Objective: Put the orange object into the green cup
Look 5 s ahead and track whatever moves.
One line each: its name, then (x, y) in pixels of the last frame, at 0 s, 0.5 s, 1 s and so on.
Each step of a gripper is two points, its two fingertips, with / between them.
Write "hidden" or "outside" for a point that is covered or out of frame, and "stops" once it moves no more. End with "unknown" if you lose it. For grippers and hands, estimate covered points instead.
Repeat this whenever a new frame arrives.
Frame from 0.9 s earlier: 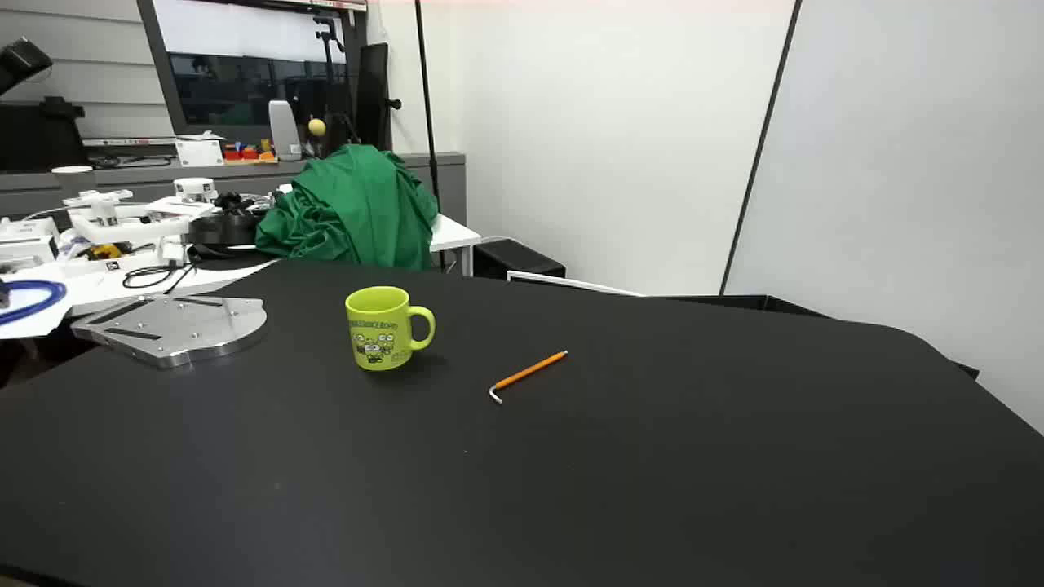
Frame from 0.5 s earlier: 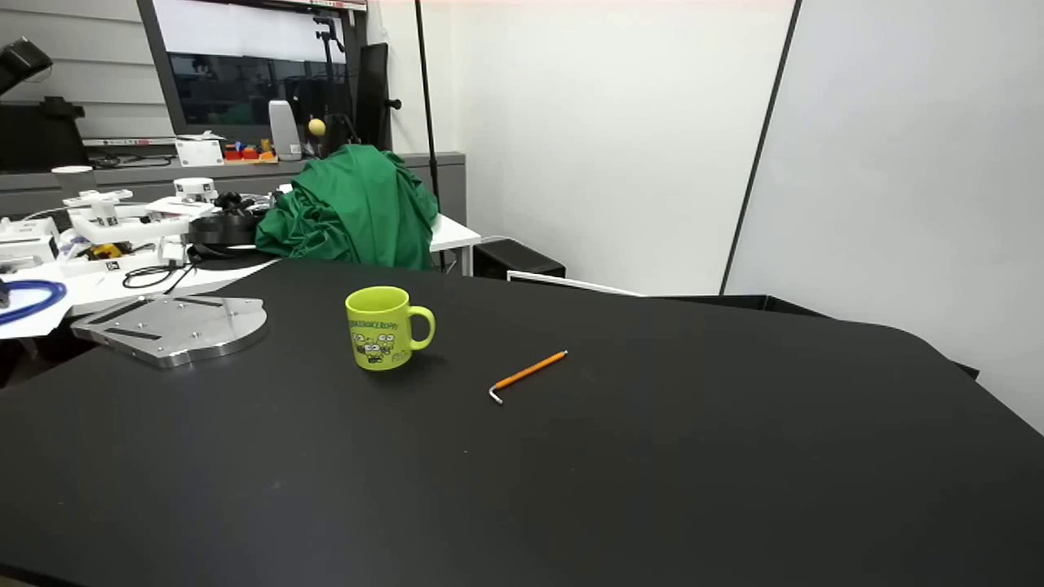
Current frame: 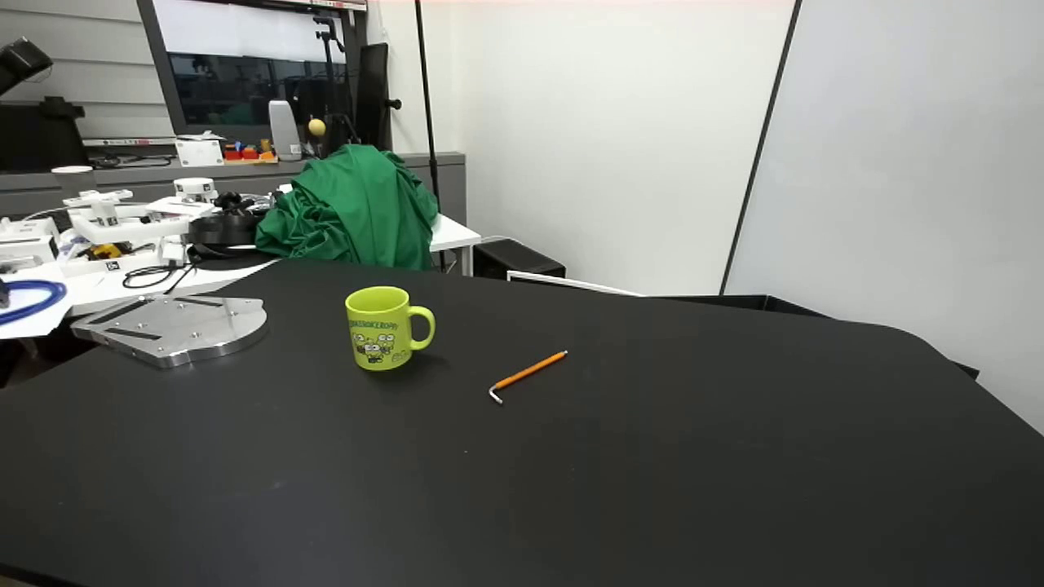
gripper: outside (708, 7)/(570, 34) (716, 104)/(624, 103) (650, 160)/(597, 150) (587, 204)/(547, 194) (573, 220)/(533, 210) (572, 222)/(533, 212) (555, 295)/(517, 282) (533, 349)/(498, 332) (527, 374)/(495, 352) (542, 390)/(509, 365)

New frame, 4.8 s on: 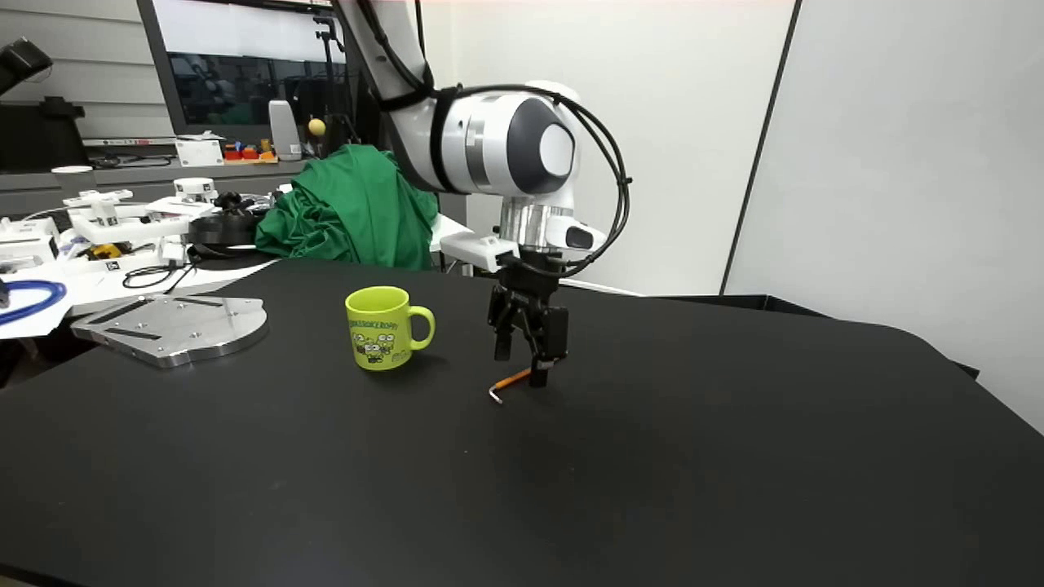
orange hex key: (528, 373) (528, 373) (528, 373) (532, 378) (535, 343) (504, 305) (449, 268) (398, 229) (374, 219) (371, 245) (372, 273)
gripper: (536, 385)/(503, 361) (541, 397)/(509, 370) (524, 387)/(510, 373) (521, 383)/(518, 381) (534, 353)/(531, 351) (492, 305)/(490, 303) (441, 262)/(440, 261) (384, 218)/(384, 218) (365, 205)/(365, 205) (362, 231)/(362, 231) (363, 260)/(363, 259)

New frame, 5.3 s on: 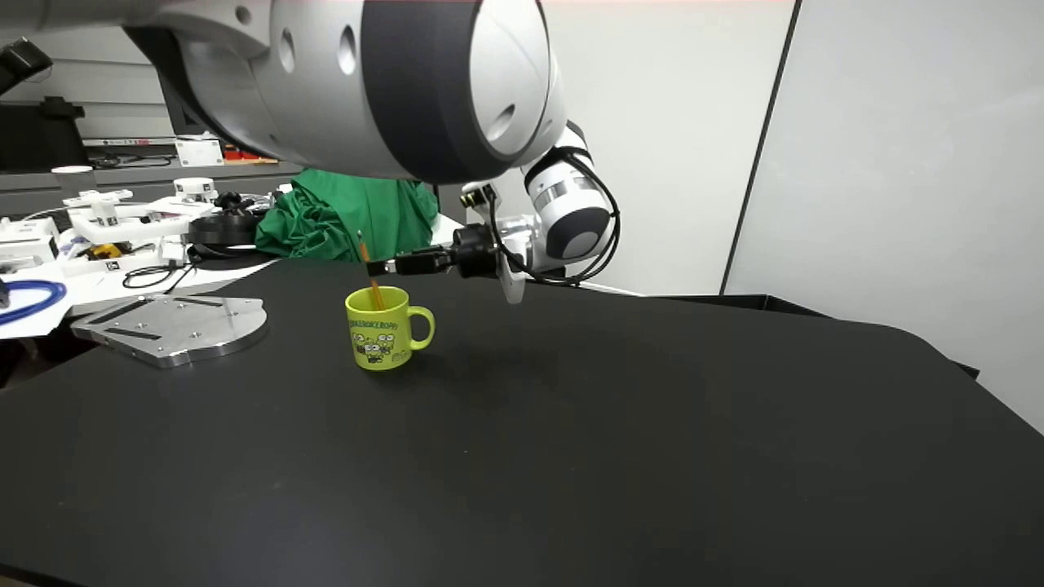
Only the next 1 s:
orange hex key: (374, 287) (362, 310) (362, 310)
gripper: (367, 273)/(367, 272) (375, 281)/(377, 277) (382, 245)/(384, 238)

